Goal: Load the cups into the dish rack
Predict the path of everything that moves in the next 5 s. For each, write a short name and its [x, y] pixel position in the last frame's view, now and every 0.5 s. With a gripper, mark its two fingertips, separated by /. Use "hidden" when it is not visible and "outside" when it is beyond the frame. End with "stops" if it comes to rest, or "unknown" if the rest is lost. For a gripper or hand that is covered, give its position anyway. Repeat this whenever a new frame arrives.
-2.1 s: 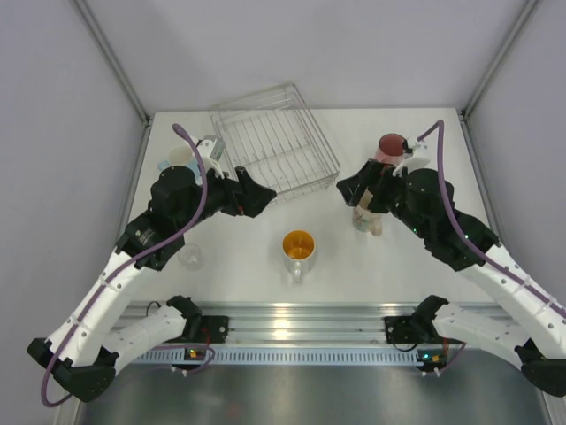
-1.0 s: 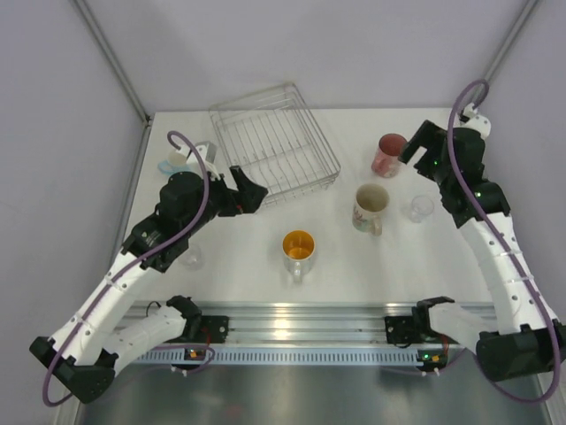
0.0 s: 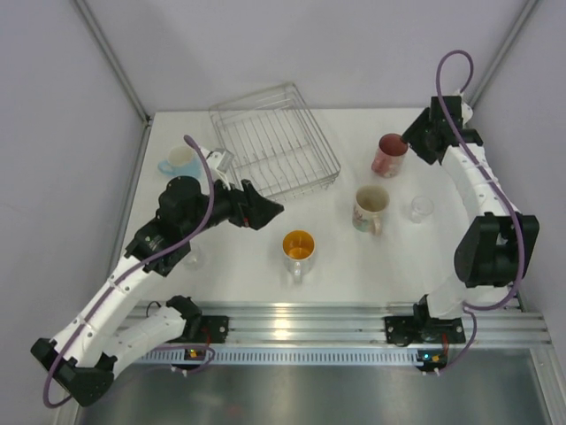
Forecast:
pink patterned mug: [389, 155] [389, 156] [392, 159] [391, 153] [390, 121] [344, 133] [324, 131] [321, 131] [323, 131] [325, 133] [328, 139]
robot's left gripper: [260, 199]/[282, 206] [273, 195]/[296, 197] [277, 191]/[299, 189] [284, 184]/[305, 184] [298, 163]/[317, 165] [319, 163]/[328, 163] [324, 161]/[328, 163] [334, 166]/[334, 164] [338, 165]/[337, 162] [338, 167]/[337, 166] [338, 180]/[338, 179]
robot's right gripper: [404, 142]/[418, 154] [398, 153]/[410, 161] [403, 156]/[409, 161] [403, 160]/[405, 162] [406, 123]/[408, 124] [354, 127]/[355, 128] [333, 125]/[333, 125] [328, 126]/[328, 127] [329, 127]/[330, 128] [330, 132]/[330, 133] [322, 145]/[326, 146]

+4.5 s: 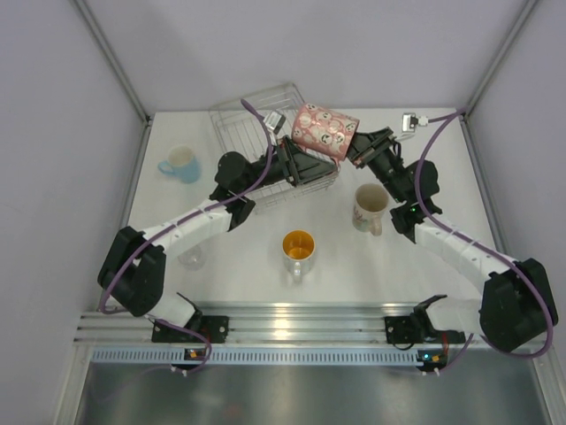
pink patterned mug: [325, 133] [328, 139] [330, 142] [312, 115] [284, 101] [272, 102] [276, 100] [280, 103] [283, 106] stops
robot's left gripper: [338, 167]/[337, 166] [338, 180]/[338, 179] [335, 177]/[336, 177] [316, 142]/[320, 143] [272, 126]/[277, 127] [265, 120]/[270, 121] [271, 119]/[275, 119] [276, 125]/[280, 125] [278, 125]/[282, 124] [278, 114]/[288, 114] [265, 111]/[282, 110]
robot's right gripper: [330, 132]/[330, 133] [322, 145]/[326, 146] [333, 155]/[340, 156] [345, 176]/[362, 177] [363, 182]/[385, 182] [364, 182]/[388, 182] stops

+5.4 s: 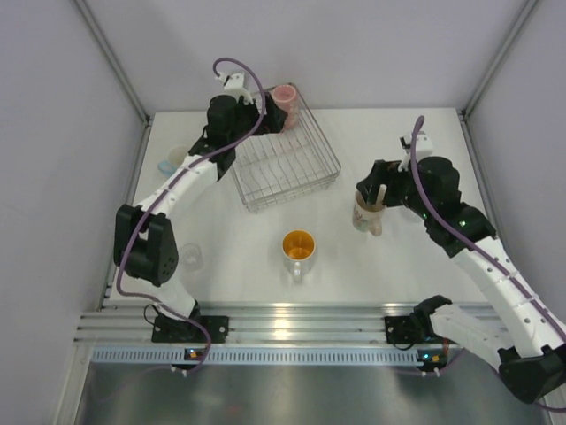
cream and green patterned mug: [370, 209] [370, 209] [370, 209] [370, 209] [370, 209] [370, 194] [363, 147] [348, 121] [340, 123] [334, 130] [336, 135]
robot's left gripper: [261, 116]/[287, 114] [274, 161]/[292, 162] [268, 162]/[285, 166] [267, 163]/[285, 167] [267, 166]/[284, 169] [271, 166]/[285, 169] [283, 158]/[290, 162] [309, 162]/[312, 164] [335, 165]/[336, 168] [346, 164]/[345, 164] [348, 167]/[348, 167]
robot's right gripper: [359, 184]/[385, 181] [352, 194]/[367, 191] [353, 205]/[364, 203] [352, 208]/[359, 207] [352, 207]/[356, 206] [358, 189]/[361, 189] [366, 136]/[368, 137] [354, 116]/[355, 117] [347, 120]/[347, 120] [343, 127]/[343, 128] [345, 133]/[345, 134]

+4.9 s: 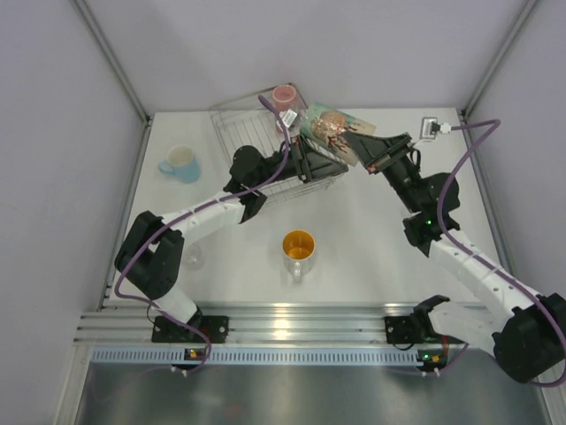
cream and green patterned mug: [336, 135] [337, 140] [333, 141] [309, 121] [283, 107] [254, 103] [255, 106] [256, 112] [254, 113] stops
robot's left gripper: [348, 167]/[348, 166] [346, 171]/[347, 171] [339, 172]/[341, 172] [312, 154]/[315, 155] [283, 126]/[287, 128] [245, 126]/[249, 128] [244, 132]/[248, 135] [243, 133]/[246, 135] [241, 134]/[245, 136] [237, 132]/[243, 135] [231, 119]/[242, 124]
robot's right gripper: [344, 133]/[344, 133] [346, 143]/[348, 143] [350, 151]/[358, 151] [366, 163]/[379, 163] [380, 168]/[399, 171] [385, 178]/[407, 179] [383, 182]/[407, 183] [381, 181]/[406, 182] [376, 182]/[402, 184] stops

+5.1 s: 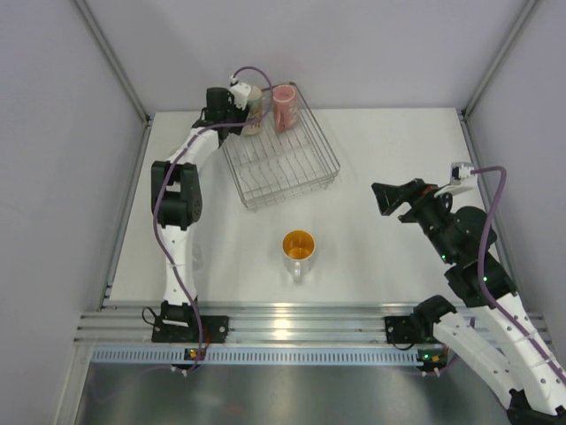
white floral mug with orange interior: [299, 253] [299, 253] [299, 253] [299, 253] [299, 253] [299, 253] [299, 253] [299, 253] [297, 250] [314, 219] [330, 188]
robot's left gripper: [229, 118]/[241, 124] [221, 117]/[235, 123] [216, 114]/[232, 119] [220, 105]/[238, 109] [254, 139]/[272, 144] [247, 176]/[271, 183] [240, 185]/[263, 191] [237, 187]/[261, 190] [241, 189]/[262, 192] [253, 194]/[270, 199] [279, 188]/[286, 190]
robot's right gripper: [374, 183]/[400, 185] [375, 184]/[401, 185] [374, 186]/[399, 187] [371, 190]/[395, 192] [352, 197]/[377, 195] [307, 219]/[332, 212] [296, 229]/[316, 223] [296, 239]/[310, 234] [308, 239]/[309, 239] [325, 225]/[325, 225] [360, 174]/[361, 174]

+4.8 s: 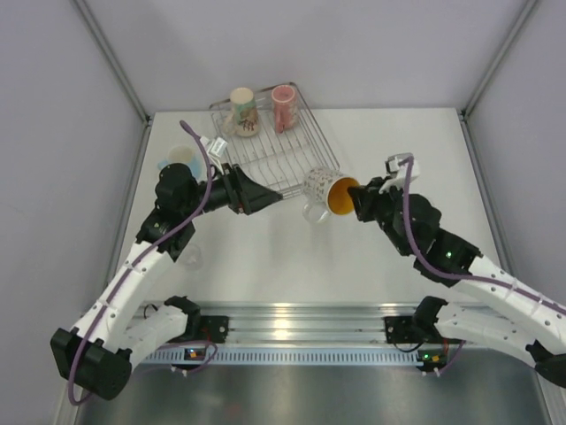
white floral mug with orange interior: [330, 192] [330, 180] [331, 168] [329, 168] [328, 168] [335, 168] [336, 147] [316, 120] [302, 119] [289, 118] [288, 116]
robot's left gripper: [271, 191]/[282, 195] [303, 191]/[306, 191] [314, 187]/[313, 186] [329, 194]/[321, 193] [330, 203]/[328, 203] [333, 205]/[331, 204] [334, 182]/[337, 184] [297, 144]/[301, 147] [275, 133]/[279, 136] [277, 138]/[281, 141] [274, 129]/[277, 132]
robot's right gripper: [351, 187]/[352, 186] [362, 164]/[363, 163] [359, 160]/[359, 160] [355, 164]/[356, 163] [353, 163]/[354, 162] [360, 174]/[370, 167] [370, 202]/[387, 189] [367, 211]/[390, 200] [374, 212]/[397, 202] stops

